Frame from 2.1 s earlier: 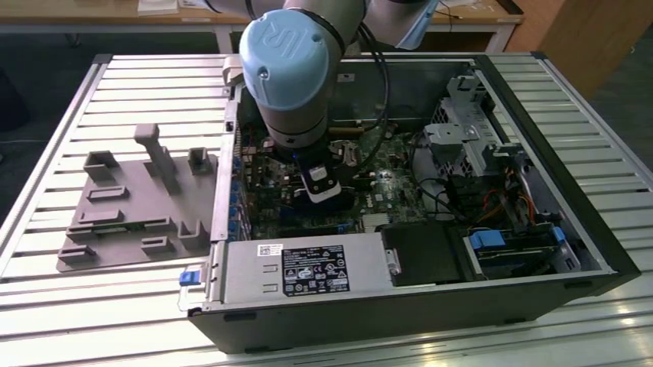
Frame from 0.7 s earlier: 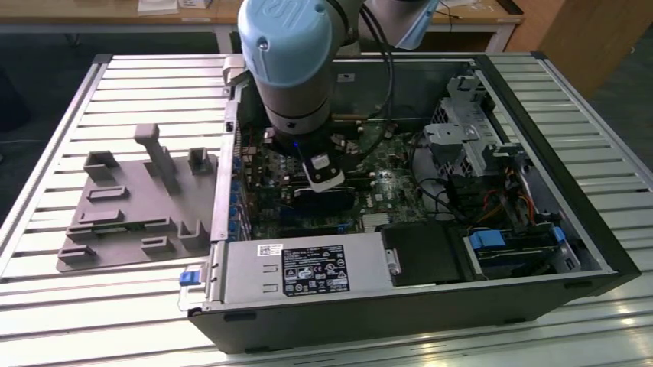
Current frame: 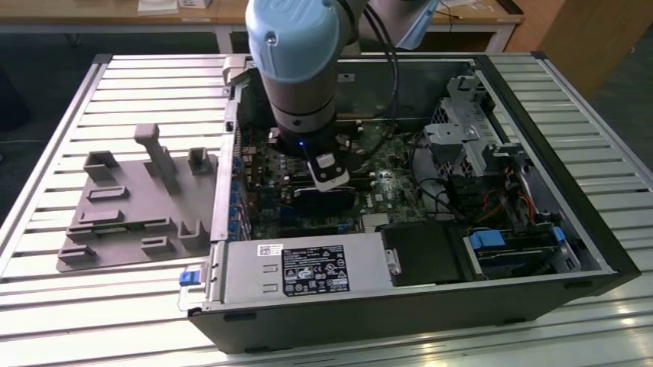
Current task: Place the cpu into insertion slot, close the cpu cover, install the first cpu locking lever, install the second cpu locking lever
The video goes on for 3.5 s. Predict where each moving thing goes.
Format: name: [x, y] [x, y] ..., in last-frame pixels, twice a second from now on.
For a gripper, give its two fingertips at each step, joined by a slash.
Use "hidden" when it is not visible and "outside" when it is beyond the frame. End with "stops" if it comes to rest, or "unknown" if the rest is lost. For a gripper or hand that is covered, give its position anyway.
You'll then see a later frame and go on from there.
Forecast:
gripper: [313, 168]/[313, 168] [318, 168]/[318, 168] [322, 169]/[322, 169] [323, 167]/[323, 167] [325, 167]/[324, 167] [328, 166]/[328, 166] [329, 163]/[329, 163] [331, 161]/[331, 161]

